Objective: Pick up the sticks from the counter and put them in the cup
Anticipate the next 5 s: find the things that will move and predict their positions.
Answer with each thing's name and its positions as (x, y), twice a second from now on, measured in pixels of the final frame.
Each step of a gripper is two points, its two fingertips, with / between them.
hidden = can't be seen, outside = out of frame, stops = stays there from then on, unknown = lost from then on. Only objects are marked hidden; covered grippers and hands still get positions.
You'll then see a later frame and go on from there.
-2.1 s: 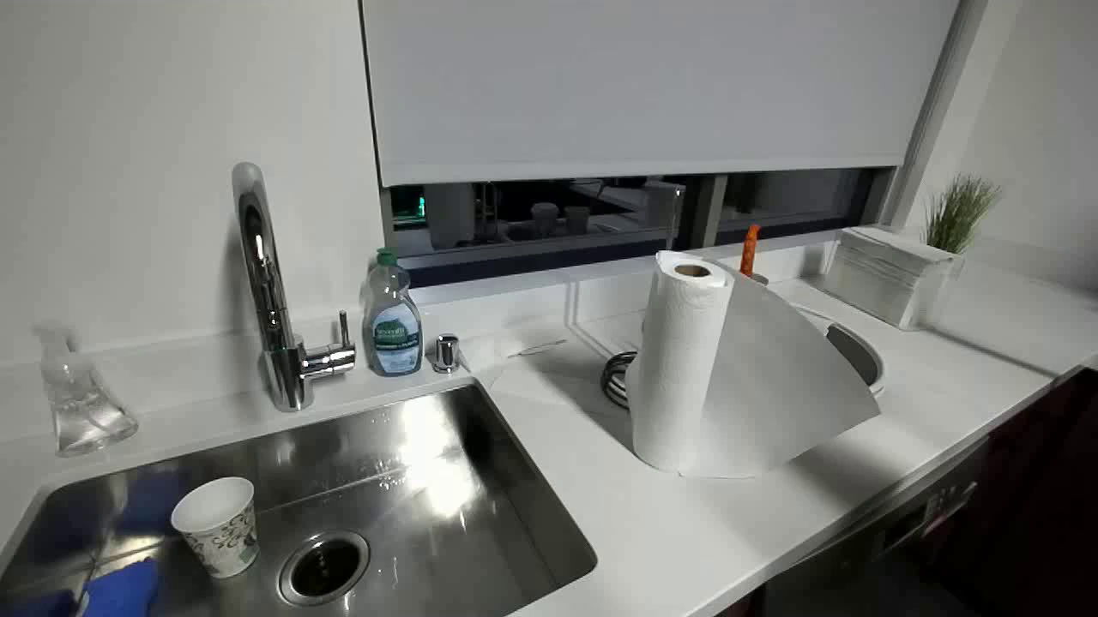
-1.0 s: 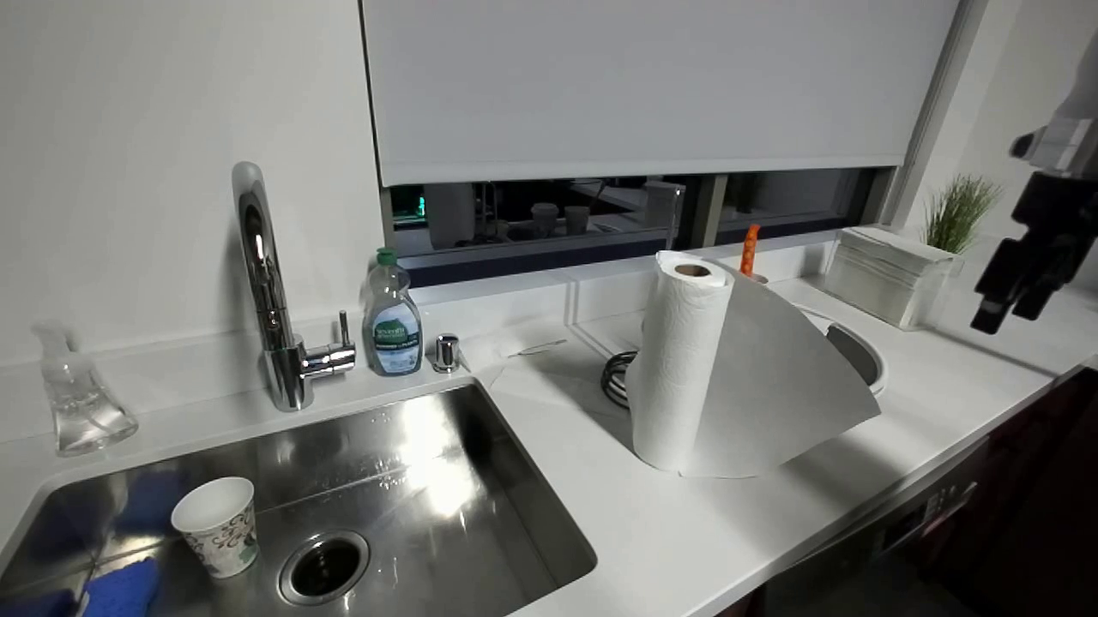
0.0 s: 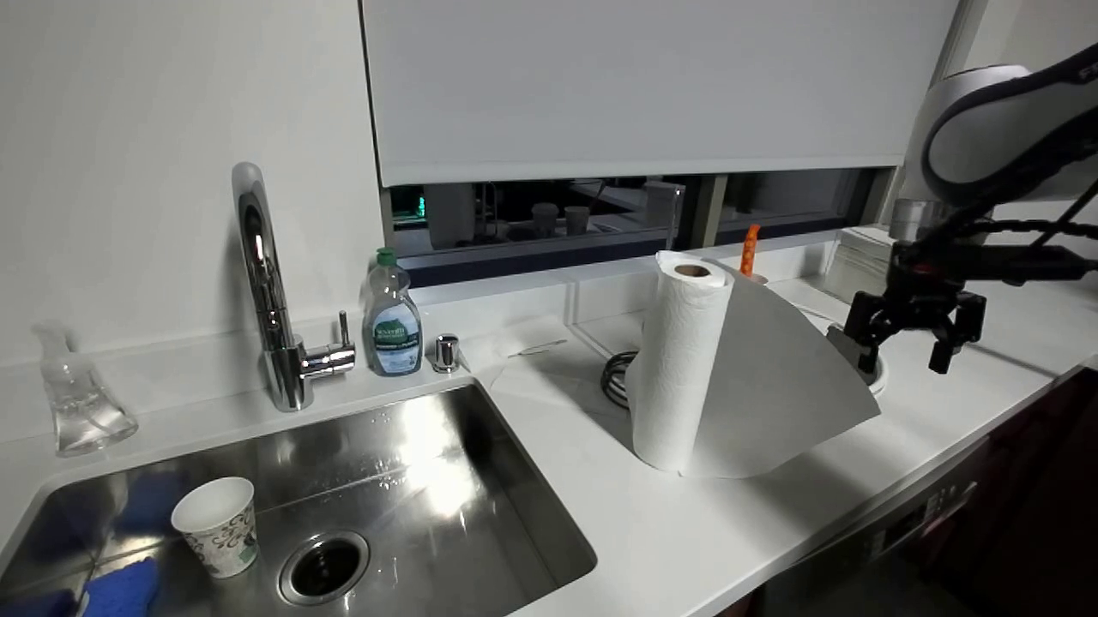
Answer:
thin wooden stick: hidden hidden hidden hidden hidden hidden hidden hidden (830, 319) (840, 292) (851, 262)
gripper: (935, 369)/(869, 370) (891, 395)/(821, 390) (878, 390)/(809, 384) (842, 408)/(778, 396) (834, 421)/(771, 407) (819, 426)/(774, 416) (797, 422)/(789, 421) (798, 397)/(794, 396) (847, 341)/(843, 340) (892, 327)/(888, 327) (882, 316)/(878, 316)

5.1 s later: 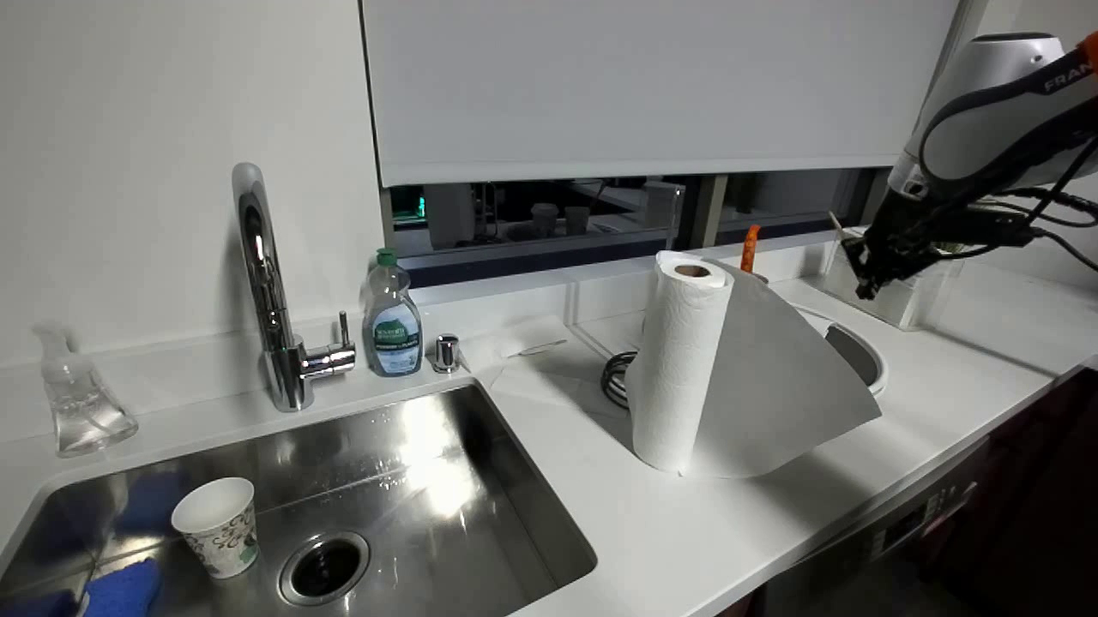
thin wooden stick: (854, 254) (820, 209) (805, 198) (798, 196) hidden hidden hidden hidden hidden hidden hidden
gripper: (866, 297)/(862, 296) (823, 254)/(819, 254) (805, 243)/(802, 243) (793, 236)/(790, 236) (784, 254)/(780, 253) (770, 244)/(767, 244) (764, 248)/(761, 248) (748, 256)/(745, 256) (756, 262)/(753, 262) stops

